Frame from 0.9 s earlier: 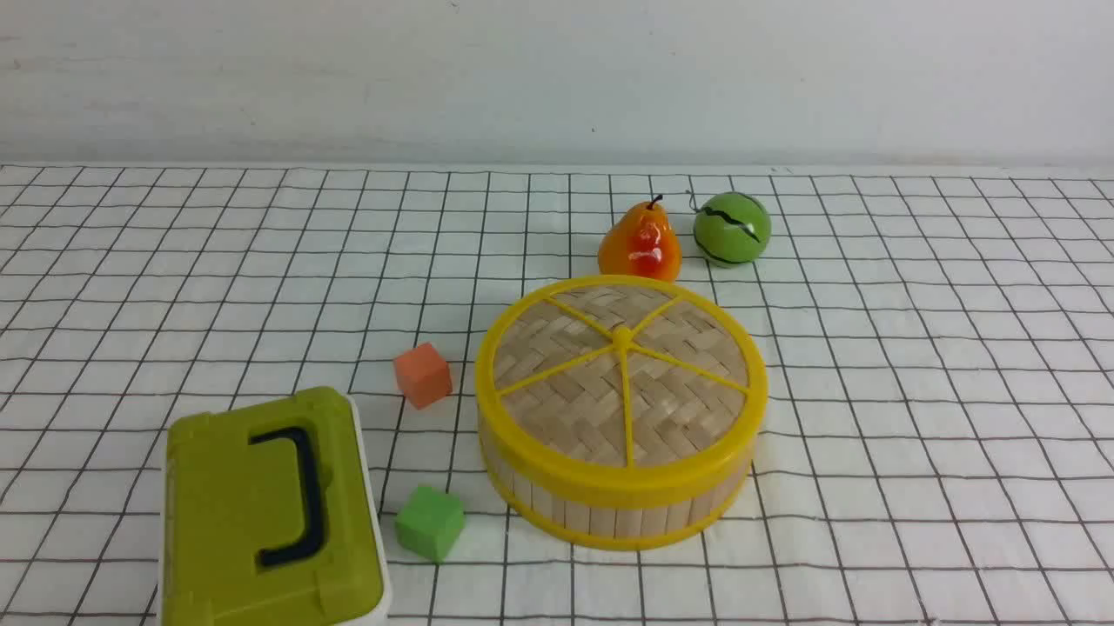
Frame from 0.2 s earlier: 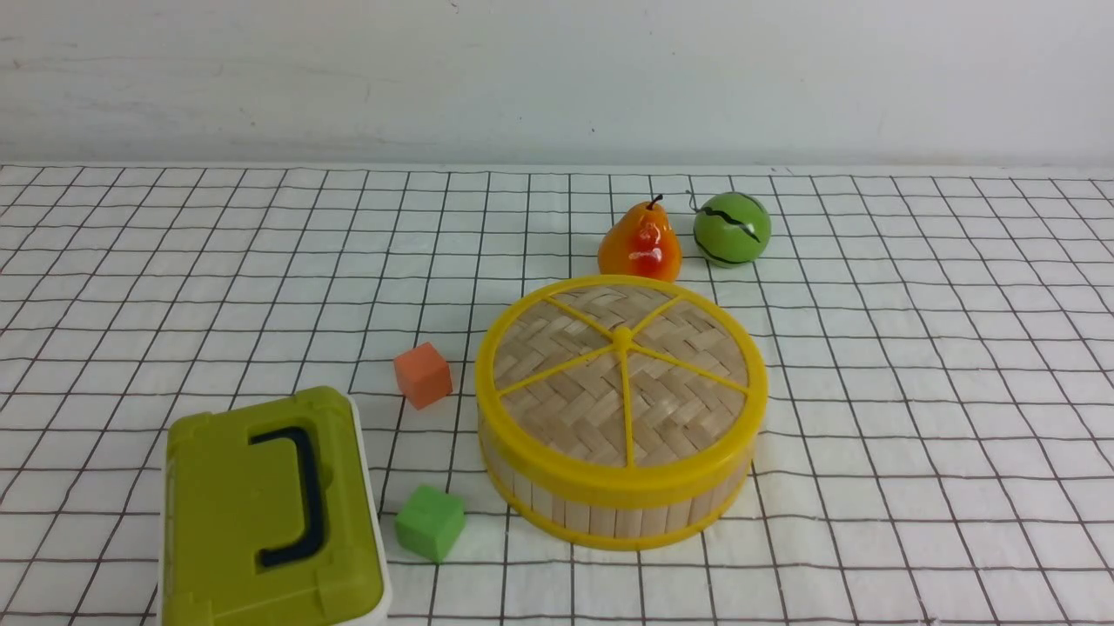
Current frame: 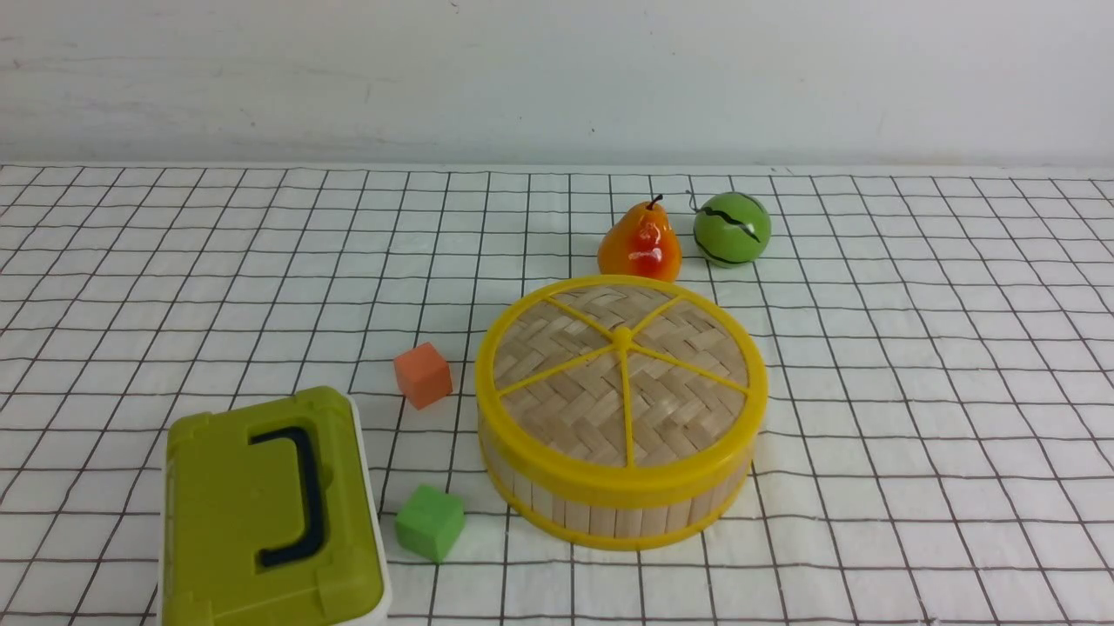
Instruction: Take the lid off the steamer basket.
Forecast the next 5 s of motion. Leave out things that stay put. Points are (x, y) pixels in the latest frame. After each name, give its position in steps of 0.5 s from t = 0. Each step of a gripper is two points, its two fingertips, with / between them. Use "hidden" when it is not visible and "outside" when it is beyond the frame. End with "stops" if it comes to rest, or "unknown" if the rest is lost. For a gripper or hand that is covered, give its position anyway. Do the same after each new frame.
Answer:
yellow-rimmed woven steamer lid: (621, 383) (621, 383) (621, 383) (621, 383) (621, 383) (621, 383) (621, 383) (621, 383) (621, 383) (648, 379) (845, 349)
robot's right gripper: outside outside outside outside outside outside (1093, 333)/(1094, 333) (826, 292)/(833, 285) (606, 329)/(649, 291) (608, 343)/(621, 332) (705, 175)/(719, 166)

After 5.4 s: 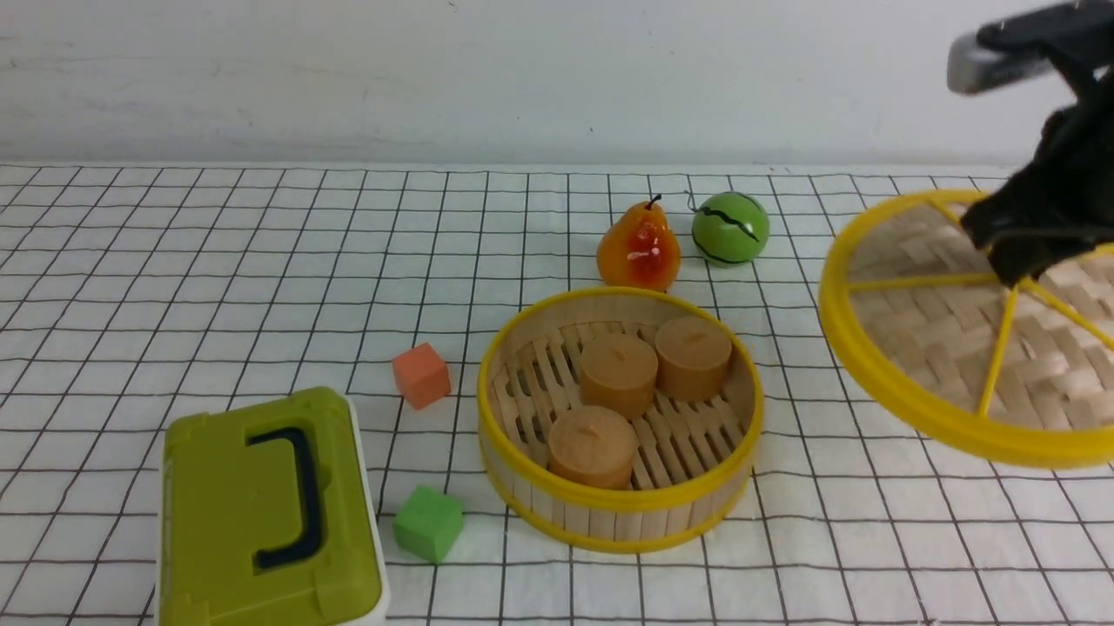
yellow-rimmed woven steamer lid: (1003, 325) (919, 428) (909, 435) stops
robot's right gripper: (997, 258)/(1015, 252) (914, 379)/(929, 375) (900, 390)/(932, 382) (1083, 227)/(1091, 226) outside outside outside outside stops

